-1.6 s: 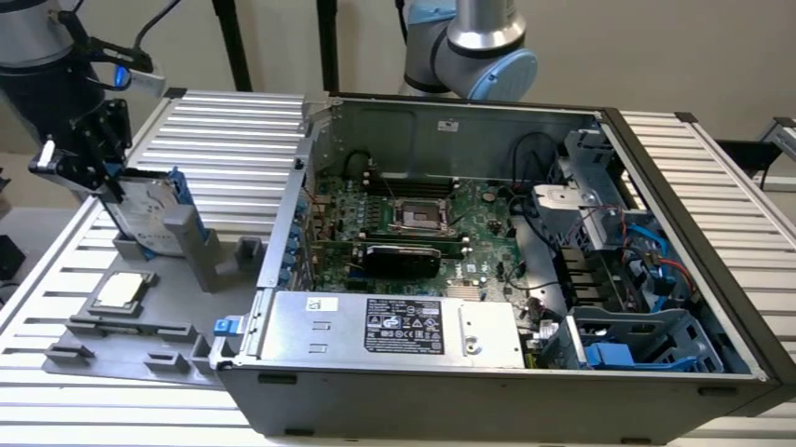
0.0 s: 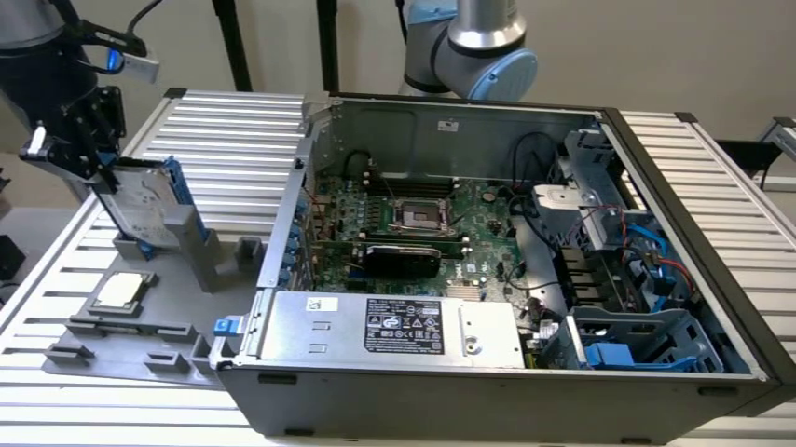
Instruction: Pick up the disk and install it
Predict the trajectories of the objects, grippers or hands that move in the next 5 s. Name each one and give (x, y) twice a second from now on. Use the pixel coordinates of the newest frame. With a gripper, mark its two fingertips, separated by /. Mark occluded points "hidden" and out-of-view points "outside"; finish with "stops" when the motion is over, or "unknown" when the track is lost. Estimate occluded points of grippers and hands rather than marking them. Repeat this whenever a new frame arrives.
hard disk in blue caddy: (147, 207) (141, 192) (136, 177) (130, 162) (133, 145) (140, 129) (151, 113) (166, 98) (182, 85) (198, 71) (216, 63)
gripper: (118, 178)/(108, 191) (109, 164)/(99, 177) (100, 148)/(90, 161) (94, 132)/(83, 145) (95, 113)/(84, 126) (102, 96)/(91, 109) (113, 78)/(102, 91) (126, 59)/(116, 72) (142, 42)/(131, 55) (159, 25)/(149, 38) (178, 8)/(169, 21)

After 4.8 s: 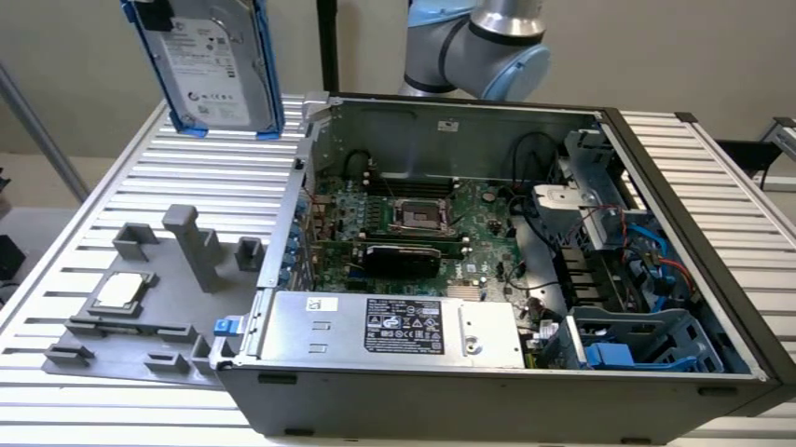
hard disk in blue caddy: (208, 63) (228, 64) (249, 64) (270, 64) (292, 70) (318, 75) (347, 79) (376, 85) (406, 91) (437, 97) (470, 103)
gripper: (170, 15)/(161, 27) (191, 2)/(182, 15) (213, 3)/(205, 16) (233, 10)/(225, 24) (255, 17)/(249, 31) (280, 24)/(275, 39) (308, 30)/(304, 46) (337, 38)/(334, 54) (367, 45)/(365, 61) (397, 51)/(397, 68) (428, 60)/(429, 77)

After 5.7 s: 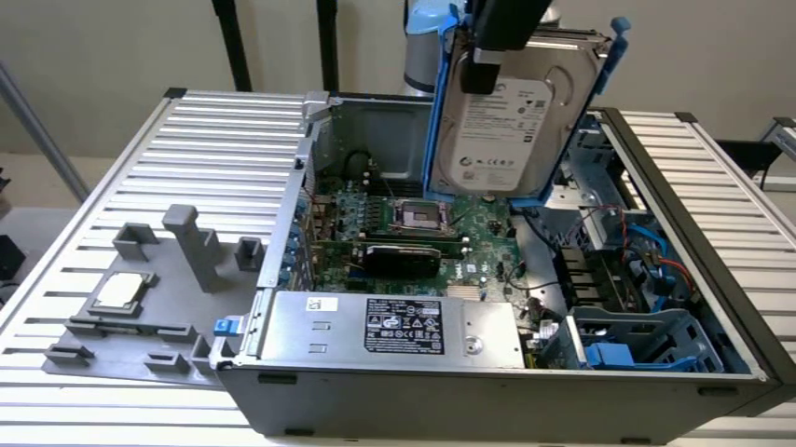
hard disk in blue caddy: (512, 115) (543, 130) (568, 145) (592, 164) (616, 184) (641, 209) (664, 232) (685, 253) (694, 262) (700, 268) (702, 273)
gripper: (472, 72)/(476, 91) (504, 84)/(509, 103) (528, 100)/(535, 121) (549, 120)/(557, 142) (571, 141)/(580, 165) (593, 163)/(604, 189) (623, 187)/(636, 215) (656, 202)/(670, 231) (683, 212)/(698, 240) (693, 221)/(709, 249) (687, 228)/(702, 256)

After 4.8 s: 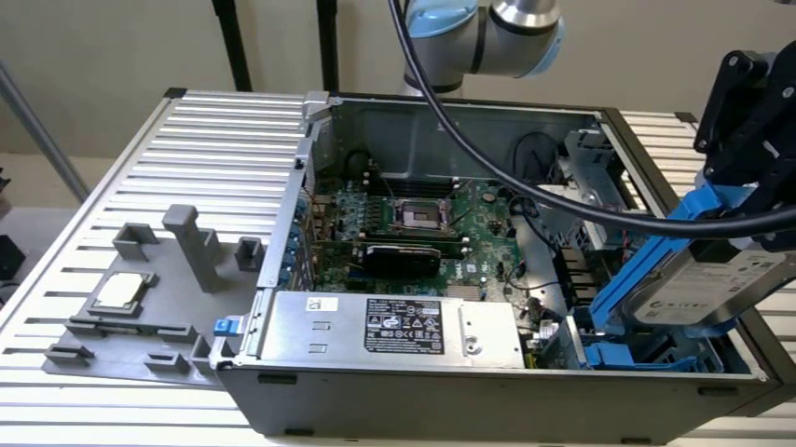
hard disk in blue caddy: (704, 272) (701, 274) (699, 275) (696, 277) (692, 276) (688, 275) (684, 275) (682, 277) (679, 279) stops
gripper: (689, 226)/(704, 254) (686, 229)/(701, 256) (685, 230)/(700, 258) (684, 233)/(699, 261) (680, 235)/(695, 263) (676, 234)/(690, 261) (671, 232)/(685, 259) (670, 235)/(683, 262) (667, 239)/(680, 265) stops

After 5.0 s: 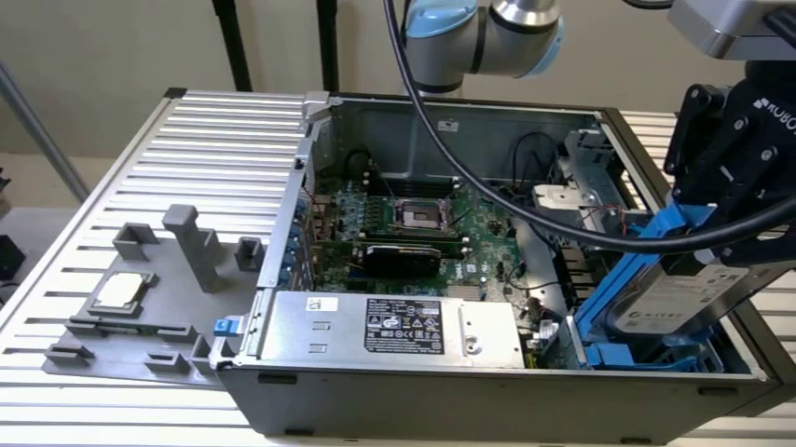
hard disk in blue caddy: (674, 283) (672, 286) (668, 290) (664, 294) (663, 296) (648, 312) (611, 350) stops
gripper: (662, 242)/(675, 268) (659, 244)/(672, 270) (656, 247)/(669, 273) (651, 253)/(664, 279) (650, 255)/(662, 280) (649, 253)/(663, 282) (652, 250)/(669, 285) (667, 250)/(685, 285) stops

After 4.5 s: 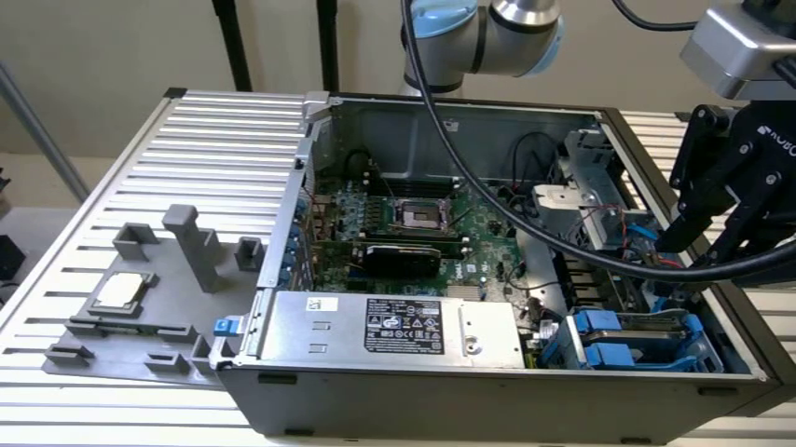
gripper: (667, 250)/(686, 285) (667, 250)/(686, 285) (685, 251)/(705, 286) (699, 256)/(719, 290) (702, 263)/(722, 297) (699, 267)/(718, 300) (688, 266)/(707, 298) (681, 270)/(699, 301) (675, 275)/(693, 306) (668, 277)/(684, 307) (658, 268)/(681, 311)

